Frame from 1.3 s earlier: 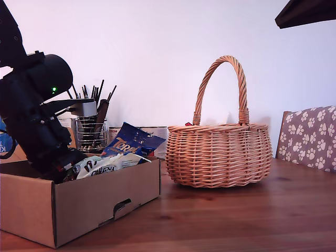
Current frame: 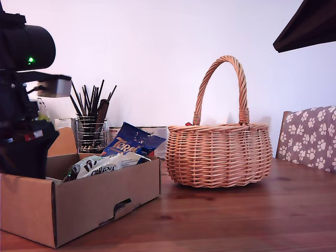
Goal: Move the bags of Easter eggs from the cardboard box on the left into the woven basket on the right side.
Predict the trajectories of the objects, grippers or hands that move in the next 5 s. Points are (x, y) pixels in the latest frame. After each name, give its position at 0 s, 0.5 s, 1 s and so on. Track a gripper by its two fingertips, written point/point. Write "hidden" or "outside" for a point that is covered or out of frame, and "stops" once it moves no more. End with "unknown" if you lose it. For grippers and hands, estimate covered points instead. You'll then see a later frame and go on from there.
white bag of Easter eggs: (50, 192) hidden hidden hidden (55, 140) (122, 87) (174, 59) (196, 65) hidden hidden hidden
cardboard box: (68, 188) (71, 187) stops
left gripper: (40, 211)/(29, 204) (42, 207)/(35, 202) (45, 204)/(41, 201) (45, 175)/(41, 172) (45, 147)/(42, 144) (116, 99)/(114, 95) (171, 73)/(169, 67) (194, 78)/(194, 72) (193, 87)/(198, 83) (193, 96)/(203, 94) (177, 105)/(191, 103)
right gripper: (278, 52)/(273, 45) (278, 53)/(273, 45) (278, 54)/(272, 46) (278, 54)/(272, 46) (278, 54)/(272, 46) (292, 36)/(287, 29) (301, 26)/(296, 18) outside outside outside outside

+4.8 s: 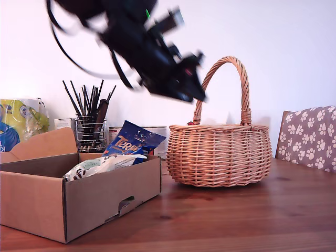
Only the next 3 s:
white Galaxy egg bag: (104, 169) (104, 169) (104, 169) (104, 170) (102, 175) (101, 180) (100, 183)
left gripper: (192, 102)/(206, 100) (155, 109)/(169, 107) (117, 115)/(132, 113) (88, 126)/(102, 123) (91, 154)/(95, 150) (95, 182)/(89, 176) (97, 198)/(85, 192)

